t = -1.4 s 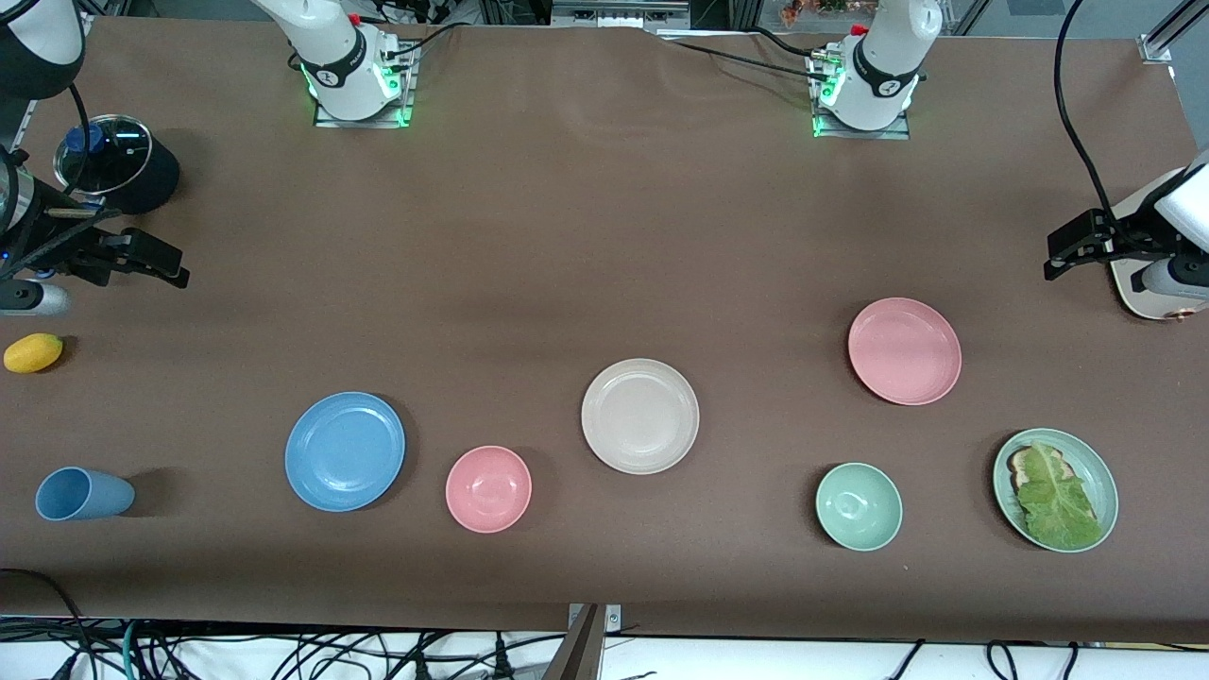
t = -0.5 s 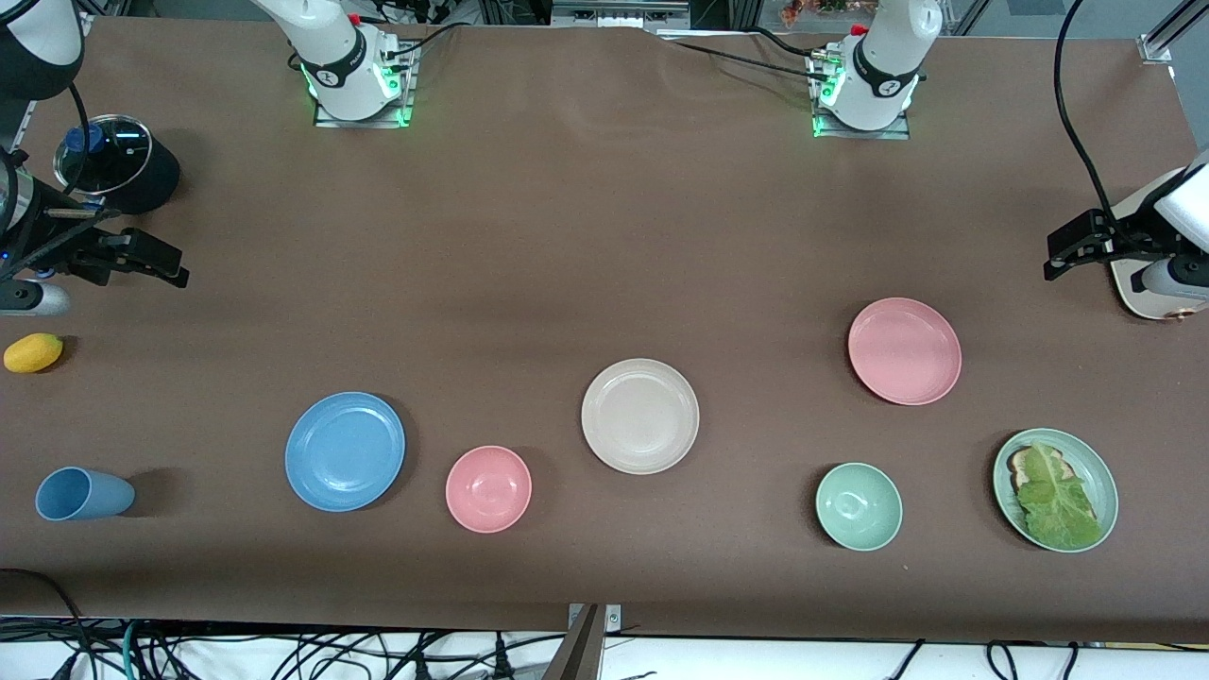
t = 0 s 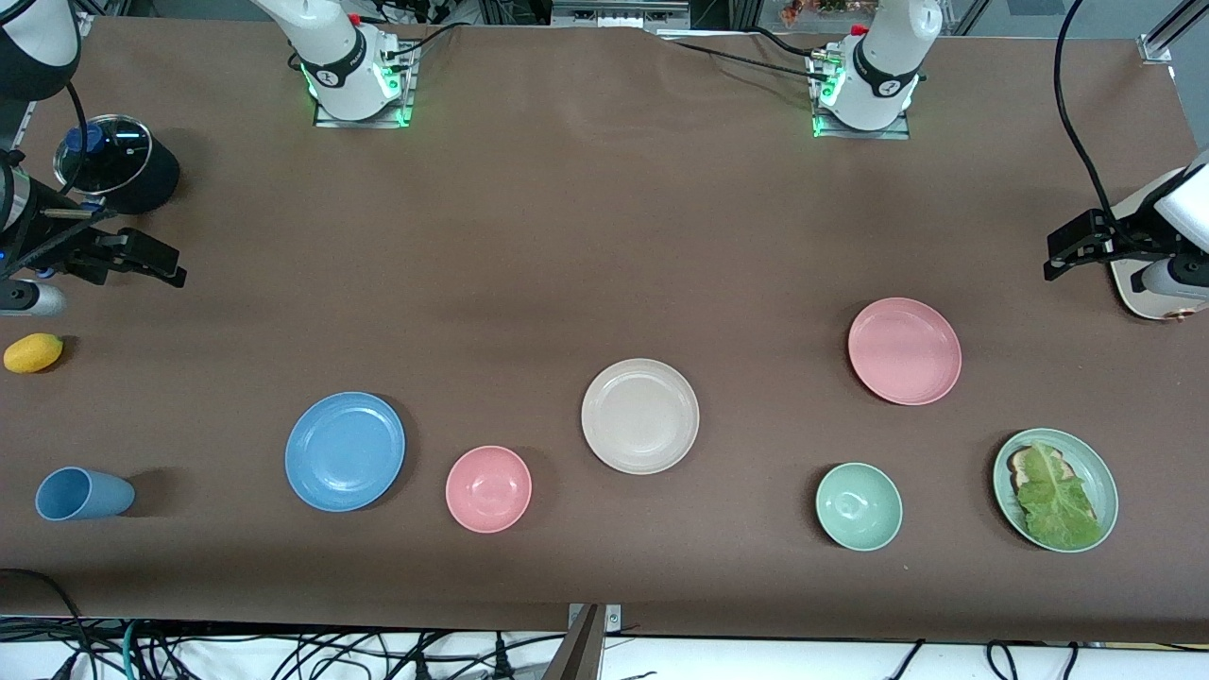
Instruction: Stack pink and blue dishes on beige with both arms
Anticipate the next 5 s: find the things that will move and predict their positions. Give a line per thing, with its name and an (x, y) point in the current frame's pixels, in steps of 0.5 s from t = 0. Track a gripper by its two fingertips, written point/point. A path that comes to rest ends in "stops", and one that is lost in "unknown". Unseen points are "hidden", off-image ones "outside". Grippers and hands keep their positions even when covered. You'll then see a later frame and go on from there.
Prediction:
robot's left gripper: (1049, 272)/(1130, 283) (1049, 272)/(1130, 283) (1049, 273)/(1130, 283) (1048, 273)/(1129, 284) (1047, 273)/(1128, 284) (1047, 273)/(1127, 284) (1043, 275)/(1123, 286) (1018, 296)/(1091, 306) (991, 331)/(1050, 336) (964, 364)/(1016, 368) (934, 357)/(979, 361)
robot's right gripper: (107, 278)/(179, 280) (107, 277)/(179, 280) (106, 277)/(178, 280) (106, 277)/(178, 279) (106, 277)/(178, 279) (106, 277)/(178, 279) (106, 276)/(178, 279) (106, 276)/(178, 279) (109, 279)/(180, 282) (118, 297)/(188, 300) (171, 334)/(233, 338)

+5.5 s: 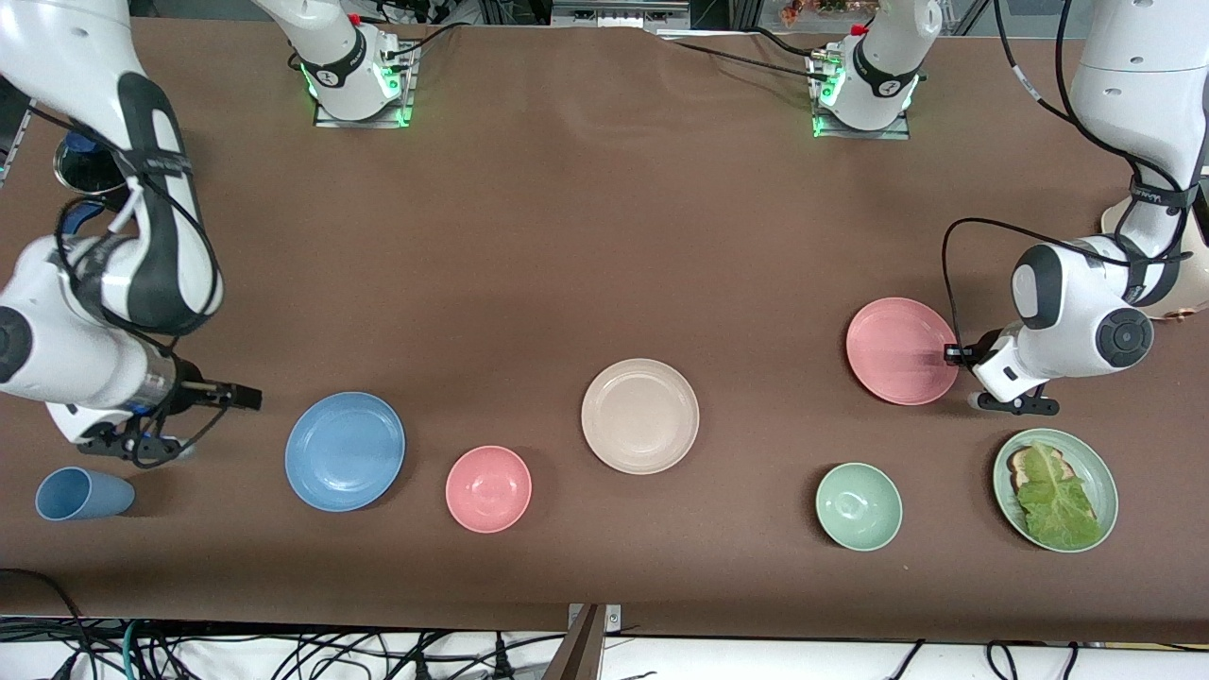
pink plate: (903, 351) (881, 366) (796, 378) (665, 387) (647, 405) (641, 413) stops
blue plate: (346, 451) (346, 451) (346, 451) (346, 451) (347, 448) (362, 444) (414, 429) (517, 407) (616, 396) (637, 403) (635, 413)
robot's left gripper: (950, 360)/(959, 361) (941, 363)/(944, 364) (850, 362)/(853, 362) (716, 367)/(719, 367) (702, 392)/(717, 388) (761, 409)/(809, 393) (887, 385)/(937, 376) (976, 346)/(1039, 340) (1029, 289)/(1102, 290) (1049, 269)/(1126, 273) (1049, 269)/(1125, 273)
robot's right gripper: (199, 397)/(255, 402) (256, 439)/(308, 440) (260, 445)/(311, 447) (279, 443)/(306, 444) (292, 444)/(298, 444) (301, 443)/(304, 443) (330, 431)/(333, 431) (457, 395)/(460, 395) (567, 372)/(570, 373) (584, 376)/(587, 377) (577, 388)/(582, 390)

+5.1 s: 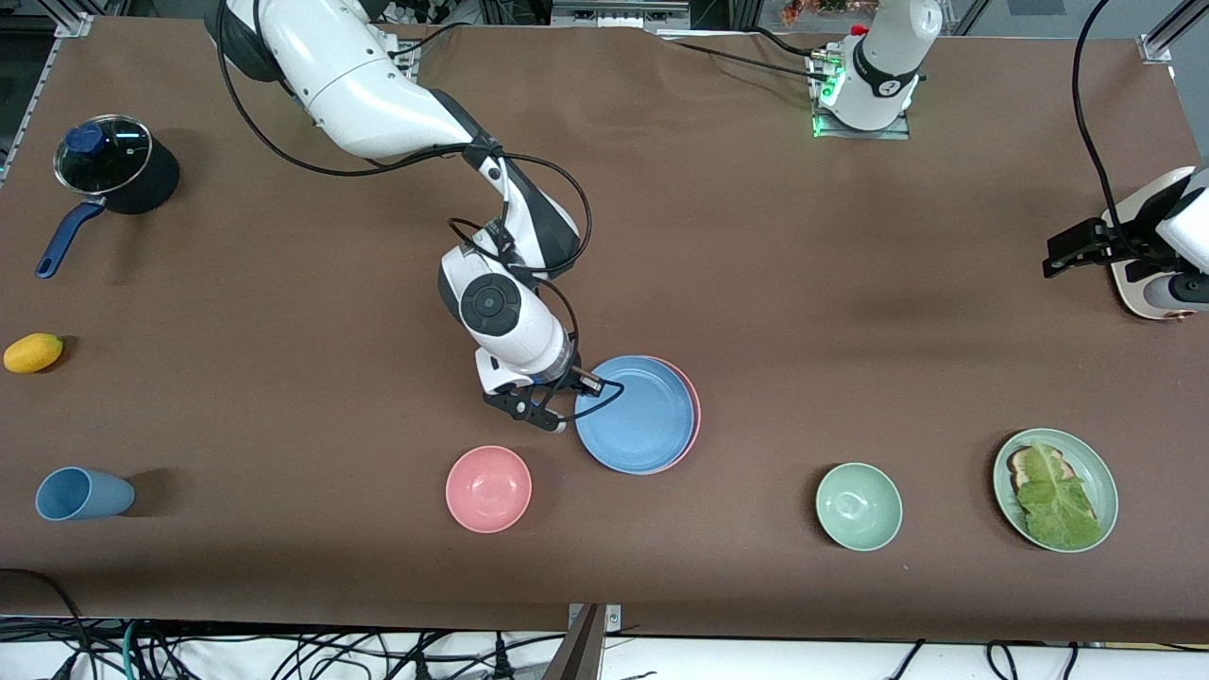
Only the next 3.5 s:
robot's right gripper: (577, 388)/(582, 390) (533, 395)/(568, 409) (362, 411)/(422, 422) (245, 345)/(312, 354) (170, 270)/(238, 277) stops

